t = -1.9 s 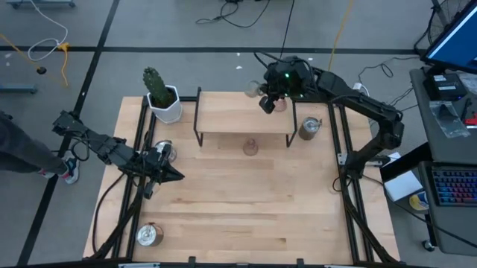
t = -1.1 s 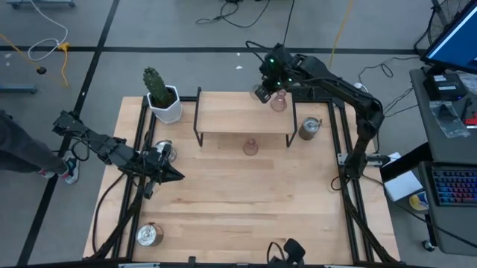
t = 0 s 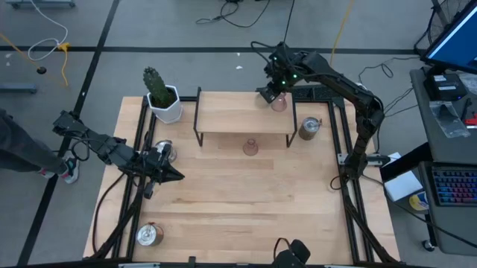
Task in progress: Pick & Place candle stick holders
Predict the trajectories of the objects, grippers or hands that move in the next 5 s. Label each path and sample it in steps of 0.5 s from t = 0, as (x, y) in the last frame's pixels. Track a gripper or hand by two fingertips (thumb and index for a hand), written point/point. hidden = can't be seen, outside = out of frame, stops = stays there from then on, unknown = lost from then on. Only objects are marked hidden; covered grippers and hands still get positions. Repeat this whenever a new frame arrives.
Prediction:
robot's right gripper: (267, 93)/(267, 93) (267, 95)/(268, 94) (267, 95)/(268, 94) (266, 95)/(268, 93) (263, 92)/(265, 90) (262, 93)/(264, 90) (262, 112)/(263, 110) (262, 110)/(263, 108) (263, 106)/(264, 104) (262, 103)/(263, 101) (260, 101)/(261, 99)

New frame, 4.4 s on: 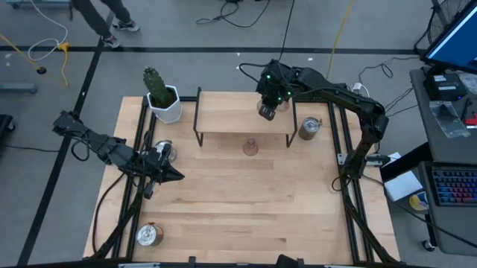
human hand: outside outside outside (42, 99)/(41, 104) (62, 98)/(64, 103) (69, 99)/(72, 104) (70, 99)/(72, 104) (76, 100)/(78, 104) (80, 101)/(82, 105) (79, 101)/(81, 106) (71, 96)/(74, 101)
robot's right gripper: (262, 103)/(263, 101) (261, 101)/(262, 100) (253, 109)/(254, 107) (247, 137)/(247, 135) (247, 151)/(246, 148) (252, 165)/(252, 162) (251, 163)/(249, 155) (250, 162)/(249, 153) (250, 160)/(249, 150) stops

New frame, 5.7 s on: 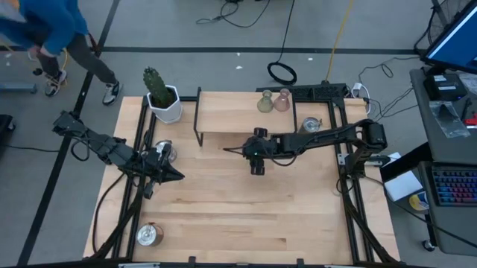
pink glass candle holder: hidden hidden hidden hidden hidden hidden (247, 168) (249, 159) (259, 141) (269, 124) (273, 117)
human hand: (36, 52)/(32, 57) (36, 24)/(38, 29) outside outside outside outside outside outside outside outside outside
robot's right gripper: (247, 157)/(248, 146) (247, 153)/(249, 143) (248, 152)/(250, 142) (249, 153)/(250, 145) (249, 151)/(249, 149) (249, 153)/(249, 151) (249, 163)/(249, 162) (255, 152)/(255, 151) (276, 119)/(276, 118) (278, 114)/(278, 113) (279, 115)/(279, 114)

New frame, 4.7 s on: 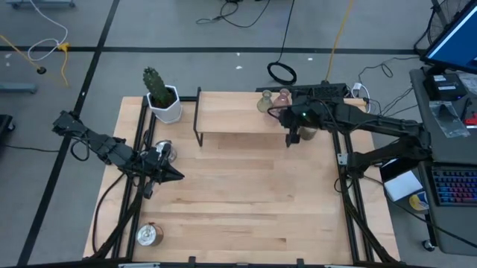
robot's right gripper: (278, 115)/(278, 114) (279, 116)/(279, 115) (277, 117)/(277, 115) (279, 114)/(279, 111) (278, 115)/(278, 113) (276, 114)/(276, 109) (272, 111)/(273, 103) (292, 104)/(297, 97) (302, 107)/(307, 101) (306, 116)/(308, 113) (304, 127)/(304, 127)

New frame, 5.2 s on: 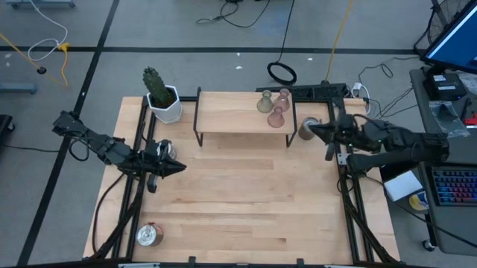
robot's left gripper: (186, 168)/(186, 169) (187, 165)/(186, 166) (197, 171)/(196, 172) (195, 197)/(195, 197) (171, 225)/(172, 226) (162, 234)/(162, 235) (160, 235)/(161, 236) (145, 250)/(146, 251) (144, 247)/(145, 248) (148, 244)/(149, 244) (148, 245)/(149, 245)

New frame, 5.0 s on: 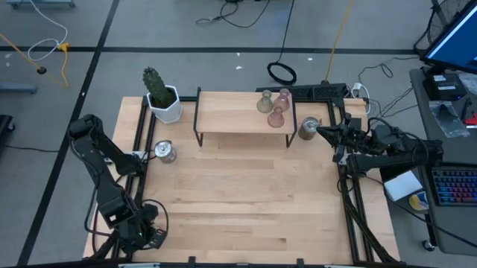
robot's left gripper: (148, 245)/(149, 245) (143, 242)/(150, 245) (142, 237)/(151, 241) (140, 239)/(148, 243) (140, 240)/(149, 244) (140, 239)/(149, 242) (142, 236)/(151, 239) (143, 230)/(153, 233) (147, 226)/(156, 229) (147, 224)/(156, 227) (149, 221)/(157, 224)

